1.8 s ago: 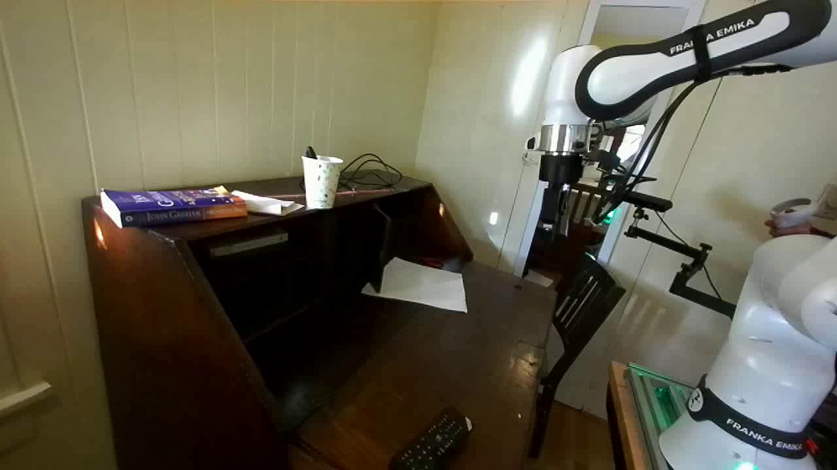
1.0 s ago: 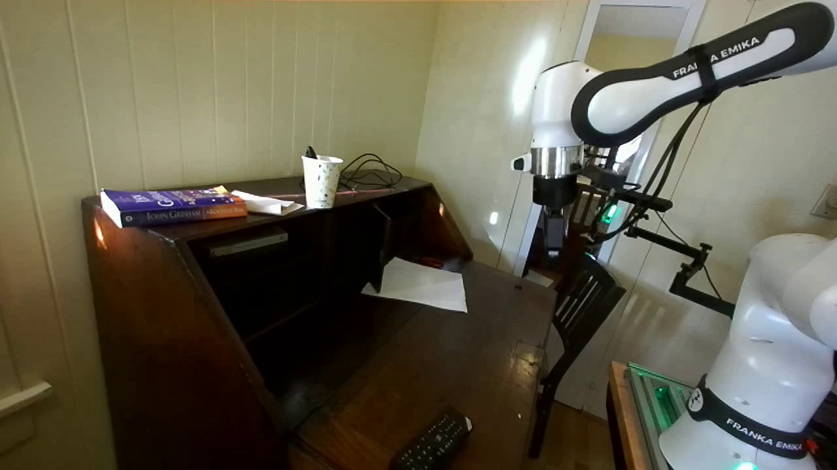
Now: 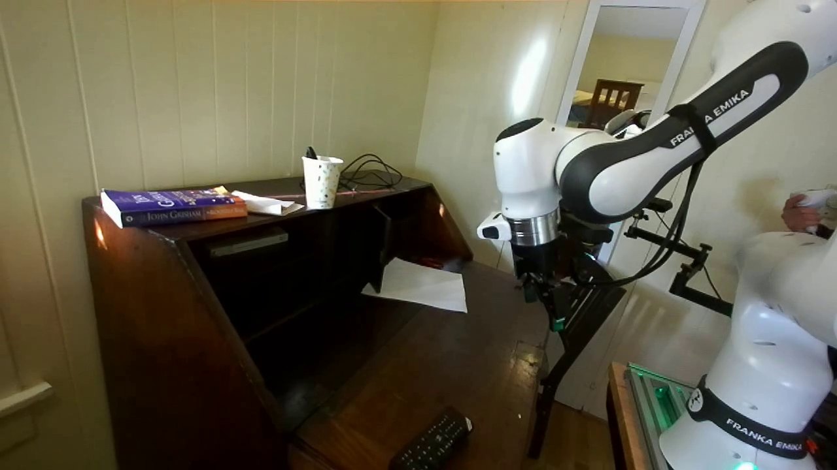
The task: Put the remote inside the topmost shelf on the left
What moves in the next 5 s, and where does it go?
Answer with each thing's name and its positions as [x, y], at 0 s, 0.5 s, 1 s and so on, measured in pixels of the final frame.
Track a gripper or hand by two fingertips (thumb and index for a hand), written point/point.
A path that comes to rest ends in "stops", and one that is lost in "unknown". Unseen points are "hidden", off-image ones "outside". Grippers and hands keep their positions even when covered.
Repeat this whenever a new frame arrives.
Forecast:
human hand: [799, 197]/[786, 210] [817, 195]/[799, 211] outside outside [803, 204]/[793, 214] [805, 213]/[795, 219] outside outside outside outside outside
gripper: [531, 300]/[554, 327] [514, 318]/[548, 349] [492, 317]/[528, 347] [454, 319]/[490, 353] [454, 363]/[489, 397] [459, 370]/[494, 402] [446, 372]/[479, 407] [433, 395]/[466, 432] [426, 414]/[462, 451] [421, 406]/[460, 443] [434, 407]/[479, 433]

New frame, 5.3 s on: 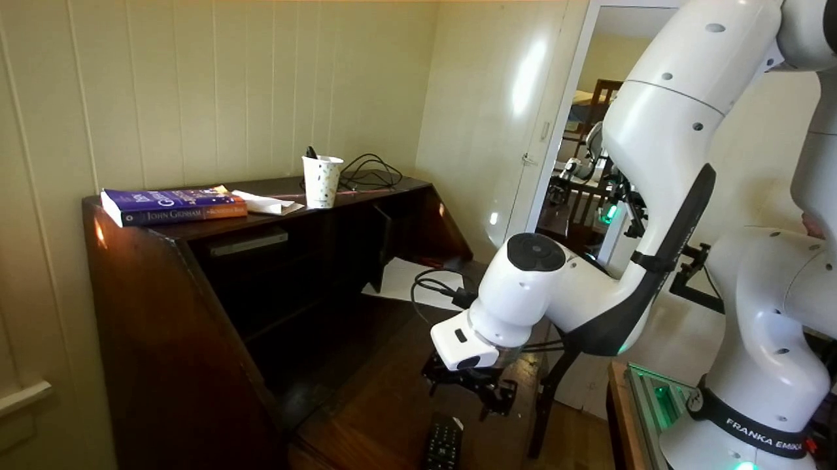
black remote control: [442, 446] [442, 446] [442, 446] [443, 446] [446, 444] [437, 438] [437, 411] [444, 373] [456, 361] [442, 349] [419, 313]
human hand: [808, 214]/[804, 225] outside outside outside outside outside [776, 184]/[766, 197] [759, 186]/[745, 199] [769, 195]/[757, 205] outside outside
gripper: [433, 393]/[478, 416] [429, 394]/[475, 413] [420, 400]/[466, 426] [426, 410]/[472, 434] [433, 425]/[465, 440] [429, 413]/[458, 429] [447, 392]/[471, 415] [461, 362]/[475, 384] [476, 361]/[485, 380] [469, 359]/[474, 378] [429, 331]/[423, 345]

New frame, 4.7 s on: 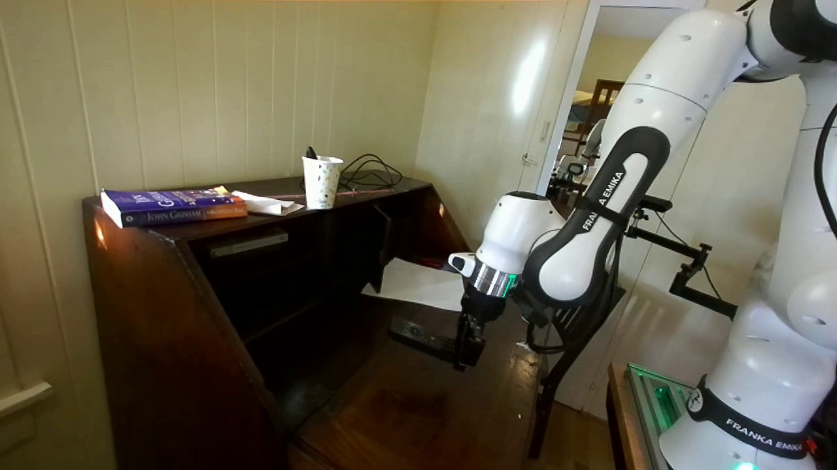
black remote control: [434, 342] [411, 299] [394, 268] [374, 271] [346, 271] [327, 266] [308, 259] [287, 253] [275, 257] [269, 255] [268, 251]
gripper: [456, 352]/[457, 370] [426, 315]/[418, 328] [425, 288]/[417, 299] [415, 289]/[402, 300] [383, 286]/[365, 299] [364, 274]/[344, 286] [353, 284]/[331, 295] [338, 271]/[314, 280] [325, 276]/[300, 286] [313, 273]/[288, 283] [317, 260]/[294, 269]

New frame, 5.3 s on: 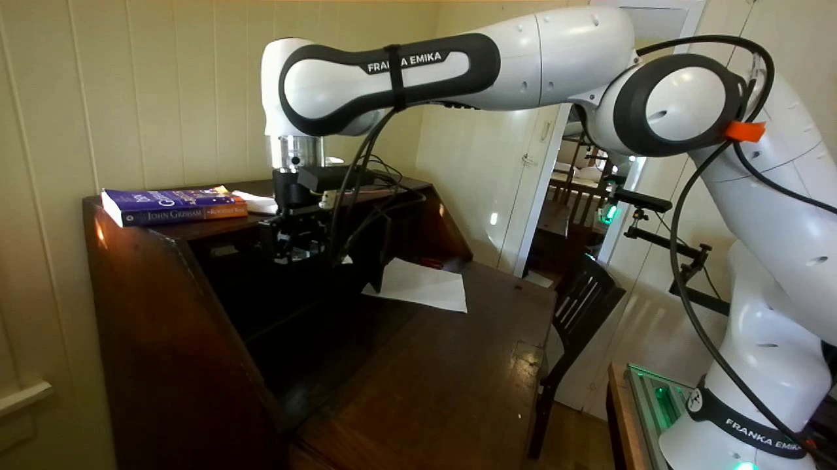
black remote control: [268, 251] [259, 252] [250, 254] [242, 256] [240, 258] [233, 261] [223, 263] stops
gripper: [316, 265]/[292, 275] [298, 271]/[274, 282] [284, 268]/[258, 278] [279, 267]/[252, 277] [277, 268]/[251, 278] [271, 271]/[245, 282] [260, 273]/[233, 284] [259, 273]/[232, 284] [257, 275]/[231, 286] [253, 279]/[227, 290] [258, 268]/[216, 284]

